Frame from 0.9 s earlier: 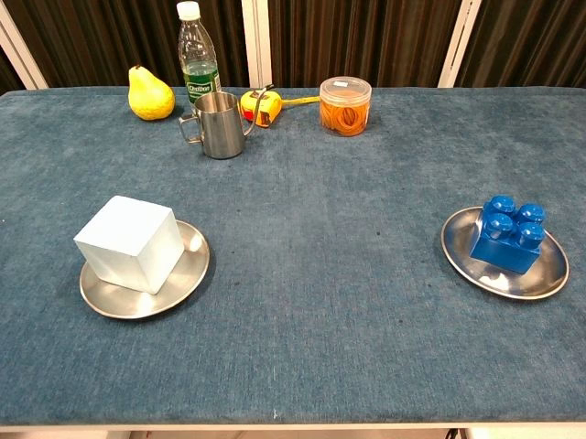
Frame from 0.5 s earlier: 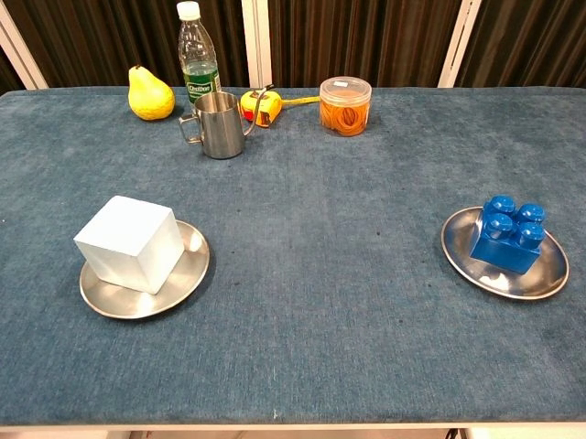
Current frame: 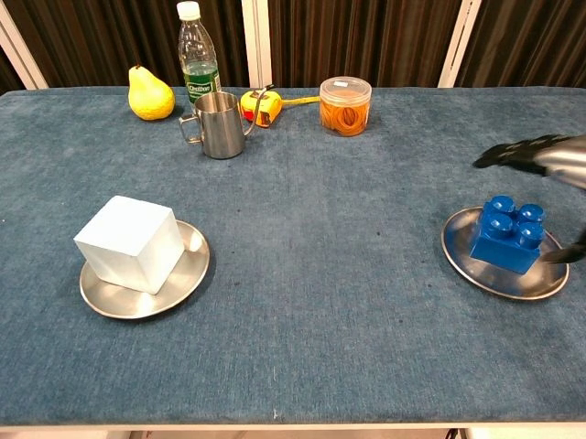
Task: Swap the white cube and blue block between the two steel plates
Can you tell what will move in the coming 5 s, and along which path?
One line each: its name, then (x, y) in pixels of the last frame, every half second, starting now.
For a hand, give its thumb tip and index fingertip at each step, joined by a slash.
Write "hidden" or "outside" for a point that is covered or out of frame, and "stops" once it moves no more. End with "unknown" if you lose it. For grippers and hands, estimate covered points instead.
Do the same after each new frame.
blue toy block: (507, 235) (544, 237) (482, 179) (339, 188) (307, 189) stops
white cube: (130, 244) (130, 244) (130, 244) (130, 244) (130, 244) (130, 244) (138, 241) (228, 213) (340, 247) (375, 266) (375, 266)
steel plate: (504, 253) (521, 249) stops
left robot hand: outside outside outside outside outside (89, 300)/(154, 181) (126, 274)/(171, 198) (223, 244)/(257, 163) (336, 279)/(374, 194) (369, 251)/(411, 125) (315, 179)/(321, 82)
right robot hand: (540, 259)/(473, 165) (524, 254)/(518, 227) (460, 192)/(460, 165) (331, 198)/(296, 127) (446, 199)/(399, 96) outside outside outside outside outside outside

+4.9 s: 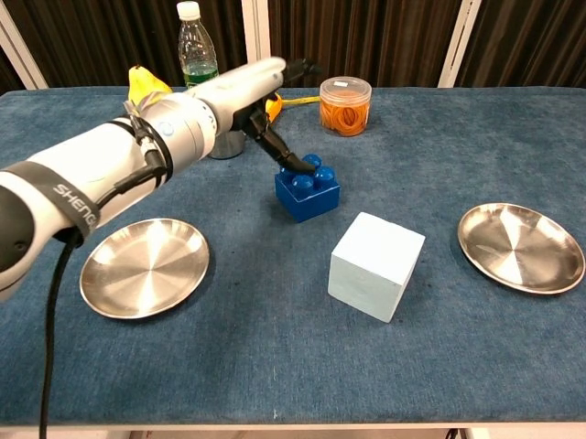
blue toy block: (307, 188) (307, 188) (316, 177) (203, 173) (151, 256) stops
white cube: (375, 266) (375, 266) (375, 266) (375, 266) (375, 266) (375, 266) (365, 268) (403, 237) (494, 208) (533, 224) (539, 226)
steel plate: (521, 249) (521, 249) (521, 249) (521, 249) (521, 249) (521, 249) (521, 249) (521, 249) (531, 249) (547, 254) (551, 257)
left robot hand: (316, 170)/(320, 69) (313, 217)/(325, 130) (324, 199)/(326, 145) (206, 202)/(217, 130) (151, 285)/(179, 221) (48, 231)/(90, 152) outside outside outside outside outside
right robot hand: outside outside outside outside outside (467, 288)/(377, 184) (418, 300)/(345, 219) (409, 275)/(362, 215) (492, 243)/(456, 181) (561, 257)/(506, 183) outside

